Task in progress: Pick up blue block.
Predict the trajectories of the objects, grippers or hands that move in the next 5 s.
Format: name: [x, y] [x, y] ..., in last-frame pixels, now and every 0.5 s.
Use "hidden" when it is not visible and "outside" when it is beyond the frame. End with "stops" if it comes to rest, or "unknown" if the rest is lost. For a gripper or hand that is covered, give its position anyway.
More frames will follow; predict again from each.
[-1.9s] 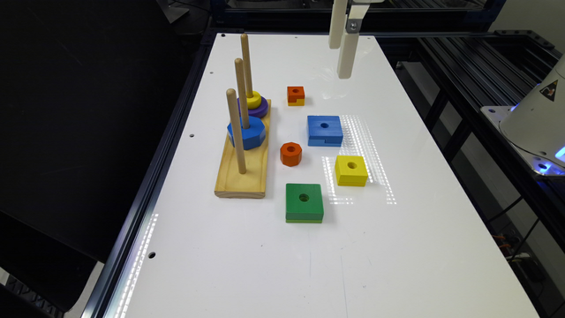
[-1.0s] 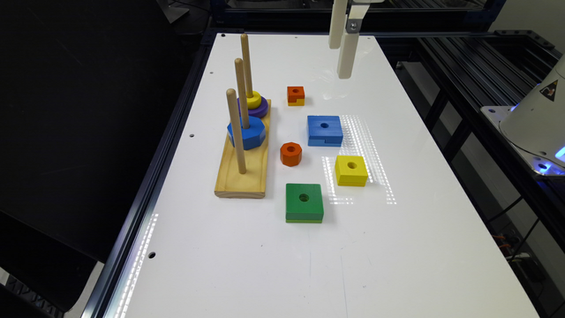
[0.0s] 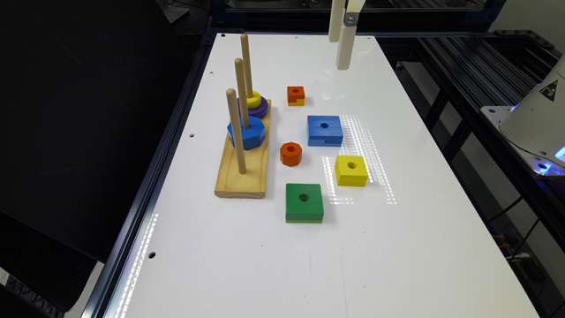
gripper: [339, 48] [341, 46] [342, 55] [341, 66] [340, 65] [334, 89] [333, 100] [333, 101] [330, 107] [324, 116] [323, 114]

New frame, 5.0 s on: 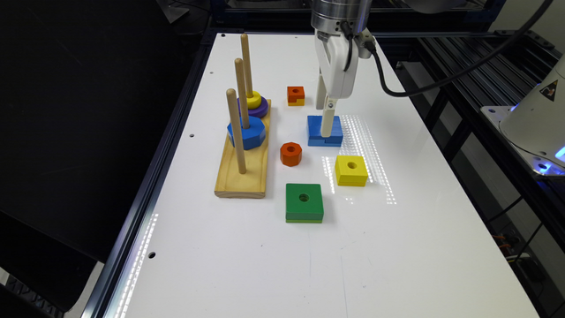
blue square block: [325, 131] [325, 131] [325, 131] [325, 131] [325, 131] [325, 132] [325, 132] [325, 132] [325, 130] [325, 123] [325, 116]
gripper: [323, 114] [324, 119] [322, 121] [321, 128] [321, 128] [321, 128] [321, 128] [321, 128] [321, 128] [320, 122] [322, 112]

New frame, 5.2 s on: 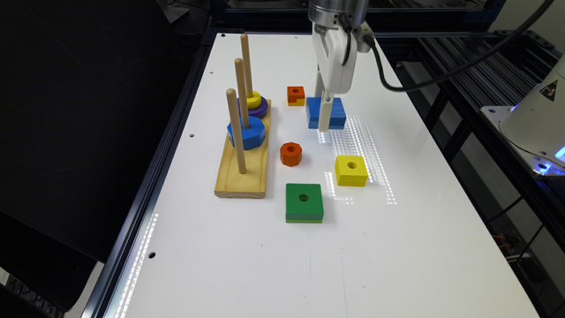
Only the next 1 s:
blue square block: [326, 113] [334, 92] [334, 82]
gripper: [322, 110] [329, 89] [329, 81]

